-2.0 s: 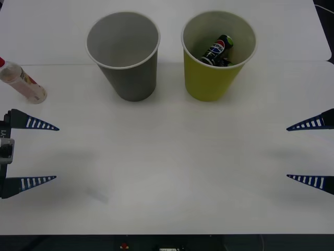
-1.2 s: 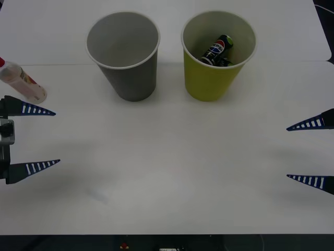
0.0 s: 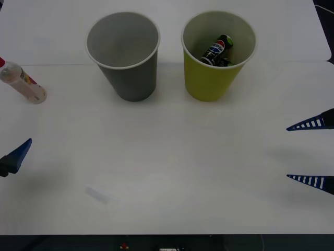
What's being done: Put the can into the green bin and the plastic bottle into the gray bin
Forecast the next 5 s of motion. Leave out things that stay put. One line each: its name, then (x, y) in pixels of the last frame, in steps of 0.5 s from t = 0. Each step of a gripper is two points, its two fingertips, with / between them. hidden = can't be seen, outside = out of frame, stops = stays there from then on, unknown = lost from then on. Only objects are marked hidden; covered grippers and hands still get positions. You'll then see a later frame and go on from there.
plastic bottle with red cap: (22, 82) (22, 82) (22, 82) (22, 82) (22, 82) (22, 82) (22, 82) (22, 82) (22, 82) (24, 75) (16, 75)
robot's left gripper: (28, 142)/outside (16, 134)/outside (16, 125)/outside (24, 111)/outside (31, 96)/outside (37, 83)/(7, 90) (36, 76)/(7, 85) (31, 77)/(10, 84) (26, 80)/(20, 82) (28, 76)/(22, 77) (18, 74)/(12, 74)

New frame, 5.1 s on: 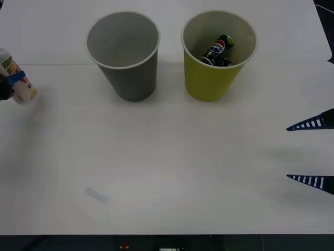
plastic bottle with red cap: (15, 75) (7, 87) (1, 94) (17, 58) (51, 25) (81, 23) (99, 29) (112, 40) (125, 51) (118, 58) (117, 56)
robot's left gripper: (16, 74)/(10, 75) (7, 89)/(2, 89) (1, 98)/outside (27, 61)/(22, 60) (60, 29)/(55, 27) (89, 22)/(85, 20) (109, 24)/(104, 21) (123, 14)/(118, 12) (130, 18)/(110, 7) (128, 21)/(103, 7) (105, 27)/(84, 10)

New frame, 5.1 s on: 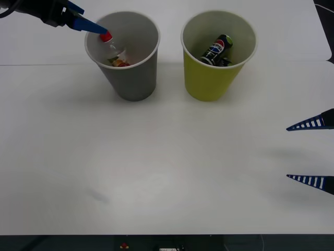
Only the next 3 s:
plastic bottle with red cap: (117, 55) (122, 54) (125, 54) stops
robot's left gripper: (102, 29)/(81, 11) (69, 60)/(53, 35) (54, 100)/(40, 72) (56, 137)/(42, 105) (49, 169)/(41, 129) (42, 175)/(36, 134) (44, 182)/(40, 141)

